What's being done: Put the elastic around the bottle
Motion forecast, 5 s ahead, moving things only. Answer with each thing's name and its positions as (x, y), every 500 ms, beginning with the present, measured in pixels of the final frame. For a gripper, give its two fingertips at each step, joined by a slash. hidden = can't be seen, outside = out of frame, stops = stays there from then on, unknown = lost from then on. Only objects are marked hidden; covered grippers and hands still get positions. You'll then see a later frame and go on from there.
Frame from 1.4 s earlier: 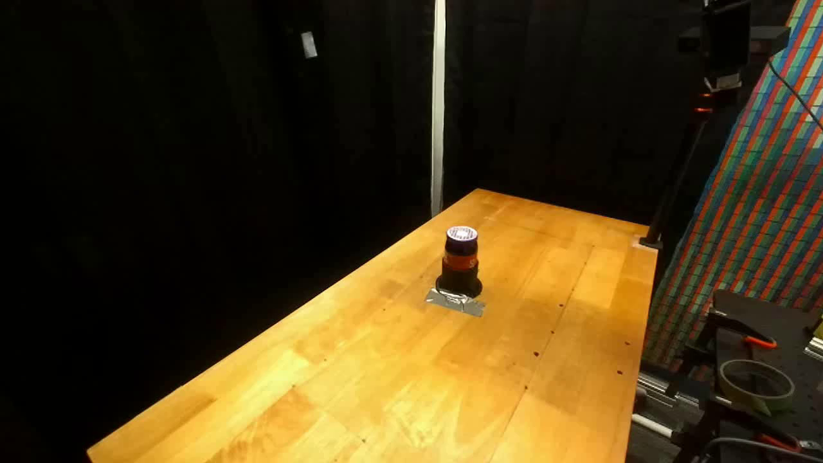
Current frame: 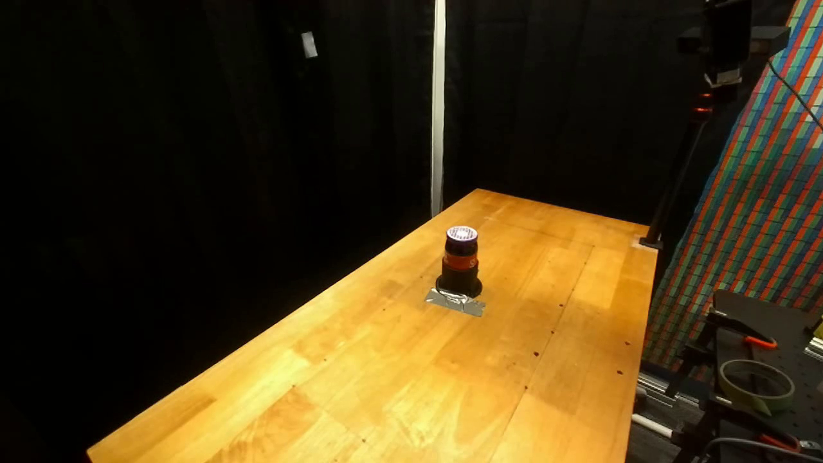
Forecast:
rubber band: (725, 90) (722, 91) (709, 95) (578, 141) (507, 179) (478, 204) (459, 222) (457, 229) (458, 236) stops
gripper: (715, 80)/(722, 99) (715, 80)/(722, 99) (702, 87)/(707, 108) (578, 138)/(563, 160) (517, 175)/(493, 193) (486, 202)/(460, 219) (471, 211)/(443, 230) (471, 218)/(442, 237) (471, 227)/(443, 246) stops

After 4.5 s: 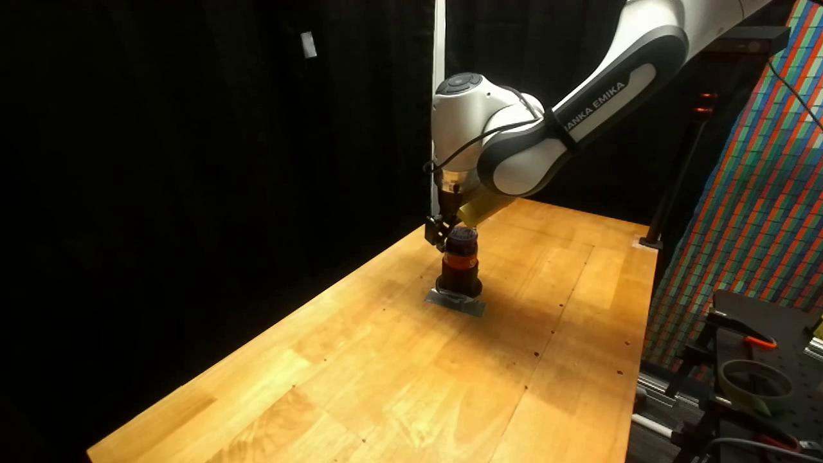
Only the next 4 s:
rubber band: (457, 240) (455, 242) (454, 243) (454, 244) (456, 245) (462, 246) (470, 249) stops
gripper: (470, 230)/(441, 249) (470, 230)/(440, 248) (469, 230)/(439, 247) (470, 231)/(438, 248) (472, 233)/(440, 250) (478, 236)/(446, 253) (490, 240)/(458, 259) (501, 246)/(475, 262) (499, 248)/(490, 252)

